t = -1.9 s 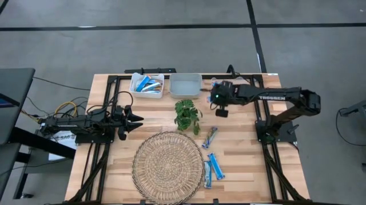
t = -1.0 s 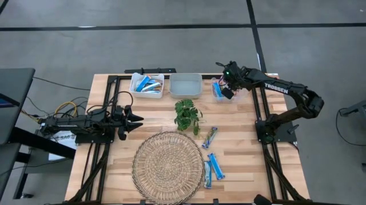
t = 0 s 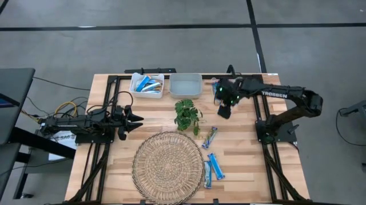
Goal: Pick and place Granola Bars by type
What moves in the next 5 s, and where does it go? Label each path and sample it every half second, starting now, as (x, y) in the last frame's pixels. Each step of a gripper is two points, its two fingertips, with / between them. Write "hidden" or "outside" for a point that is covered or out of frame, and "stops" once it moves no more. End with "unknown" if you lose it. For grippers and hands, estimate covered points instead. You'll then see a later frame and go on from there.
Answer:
dark blue nut bar: (210, 138) (210, 138) (210, 138) (210, 138) (209, 138) (206, 138) (197, 131) (190, 117) (179, 90) (182, 70) (184, 74)
robot's right gripper: (220, 111)/(223, 104) (217, 135)/(213, 127) (214, 141)/(209, 136) (212, 141)/(207, 136) (211, 140)/(209, 137) (207, 142)/(206, 141) (194, 134)/(194, 132) (190, 123)/(189, 121) (176, 89)/(176, 88) (182, 72)/(182, 71) (184, 77)/(185, 75)

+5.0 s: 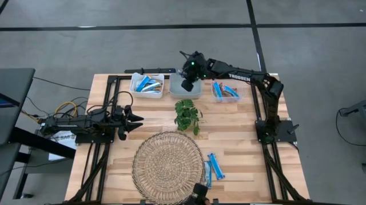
dark blue nut bar: (184, 74) (189, 84) (189, 89) stops
blue granola bar: (216, 166) (216, 166) (216, 166) (216, 166) (216, 166) (216, 166) (216, 166) (216, 166) (215, 165) (214, 164) (209, 149)
robot's right gripper: (184, 77)/(185, 75) (190, 83)/(191, 80) (186, 88)/(189, 81) (193, 110)/(193, 106) (212, 135)/(212, 128) (219, 153)/(221, 145) (214, 160)/(220, 154) (215, 166)/(221, 160) (216, 167)/(219, 162) (216, 165)/(216, 165) (207, 147)/(207, 147)

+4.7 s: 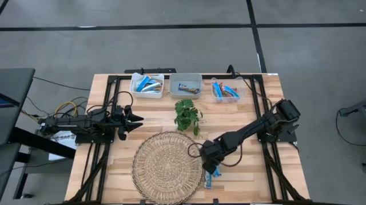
blue granola bar: (214, 164) (205, 140) (198, 118) (196, 96) (195, 82) (192, 79) (189, 83) (188, 87) stops
robot's right gripper: (213, 162)/(214, 162) (204, 136)/(204, 136) (199, 117)/(200, 117) (195, 97)/(195, 97) (195, 78)/(195, 78) (191, 78)/(191, 78) (189, 81)/(191, 78) (185, 93)/(187, 89) (190, 120)/(191, 117) (209, 146)/(211, 140) (205, 162)/(211, 158)

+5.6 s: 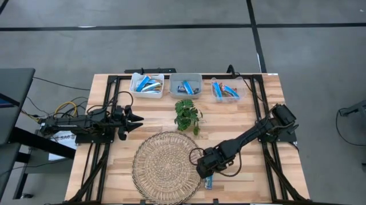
blue and silver granola bar: (209, 175) (208, 175) (209, 177) (211, 168) (213, 155) (218, 120) hidden hidden (192, 78) (188, 79) (186, 80)
robot's right gripper: (209, 175)/(216, 172) (206, 176)/(212, 173) (206, 178)/(211, 175) (208, 176)/(208, 176) (212, 154)/(212, 154) (218, 117)/(218, 116) (207, 96)/(207, 96) (197, 79)/(197, 79) (188, 76)/(188, 76) (189, 81)/(190, 78) (187, 89)/(189, 84)

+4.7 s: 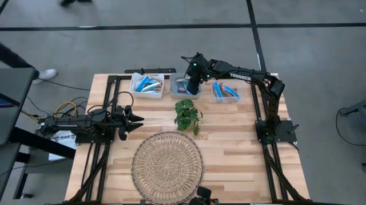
robot's right gripper: (188, 84)/(190, 80) (189, 91)/(191, 85) (207, 106)/(207, 101) (220, 123)/(219, 118) (225, 129)/(224, 123) (227, 129)/(225, 123) (227, 124)/(226, 118) stops

